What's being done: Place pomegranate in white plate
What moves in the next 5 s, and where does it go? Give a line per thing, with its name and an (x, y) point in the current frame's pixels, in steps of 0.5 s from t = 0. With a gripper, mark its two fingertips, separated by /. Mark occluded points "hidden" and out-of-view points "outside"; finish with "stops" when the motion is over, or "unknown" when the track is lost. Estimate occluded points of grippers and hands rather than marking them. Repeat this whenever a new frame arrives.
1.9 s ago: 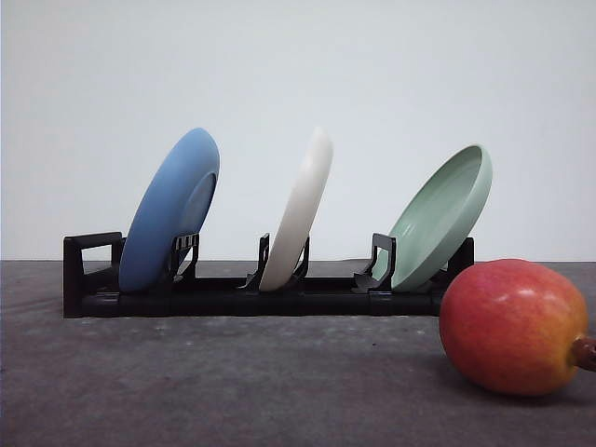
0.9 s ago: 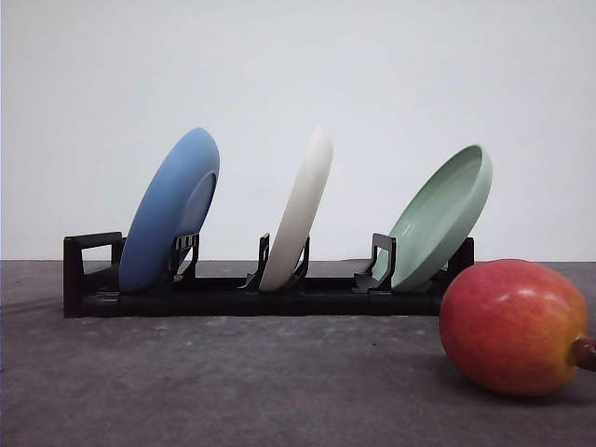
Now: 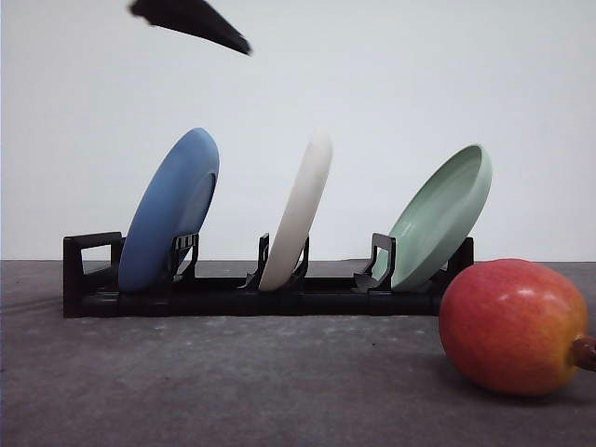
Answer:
white plate: (297, 210) (297, 210) (297, 210) (304, 187) (290, 114) (221, 43) (160, 147) (172, 283) (183, 361) (183, 374) (183, 374)
robot's left gripper: (268, 45)/outside (321, 159)/(368, 136) (345, 174)/(346, 173) (352, 163)/(352, 163) (362, 18)/(362, 18) outside (240, 98)/(240, 98) (248, 351)/(248, 351) (256, 378)/outside (232, 277)/(294, 334) (142, 20)/outside
robot's right gripper: outside outside outside outside outside outside outside outside outside outside (479, 104)/(541, 159)

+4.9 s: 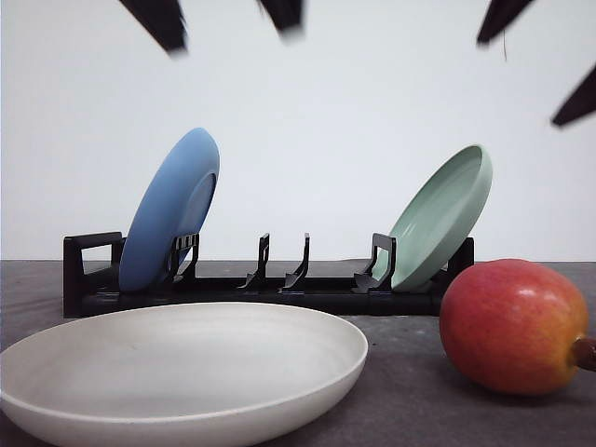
red pomegranate: (514, 327) (514, 327) (508, 328) (405, 242) (302, 251) (211, 306) (209, 318) (212, 325) stops
robot's left gripper: (185, 48)/(257, 22) outside outside outside outside outside outside outside outside outside outside
robot's right gripper: (479, 65)/(536, 125) (466, 233)/(545, 273) (453, 353)/(520, 376) (358, 261)/(408, 280) (142, 286)/(211, 301) (124, 347)/(218, 355) (132, 337)/(246, 350) outside/(411, 24) outside outside outside

